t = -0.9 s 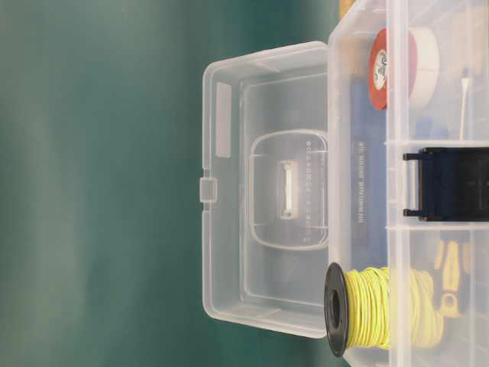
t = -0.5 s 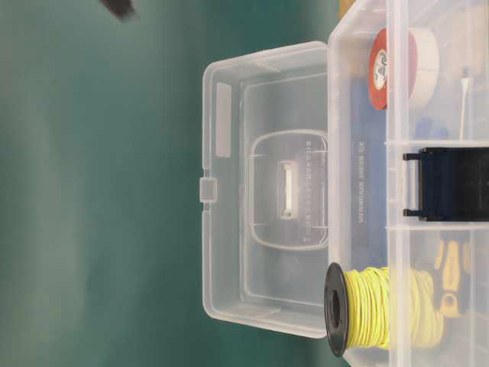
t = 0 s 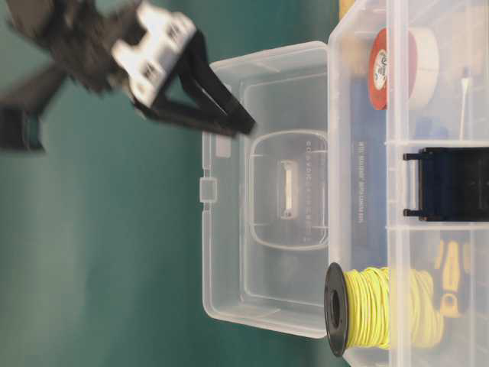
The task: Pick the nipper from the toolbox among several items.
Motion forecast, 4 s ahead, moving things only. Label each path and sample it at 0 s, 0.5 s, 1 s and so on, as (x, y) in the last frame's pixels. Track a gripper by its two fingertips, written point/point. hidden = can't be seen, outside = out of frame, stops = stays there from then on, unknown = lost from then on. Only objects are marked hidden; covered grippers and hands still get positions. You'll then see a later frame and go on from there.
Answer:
blue-handled nipper: (432, 173) (432, 173) (431, 173) (430, 173) (299, 178) (325, 174) hidden hidden hidden
black robot gripper: (254, 125)/(246, 133) (312, 138)/(305, 146) (370, 150)/(364, 158) (428, 163)/(423, 171) (301, 158)/(294, 168) (324, 145)/(316, 161) outside outside (231, 17)/(225, 25)

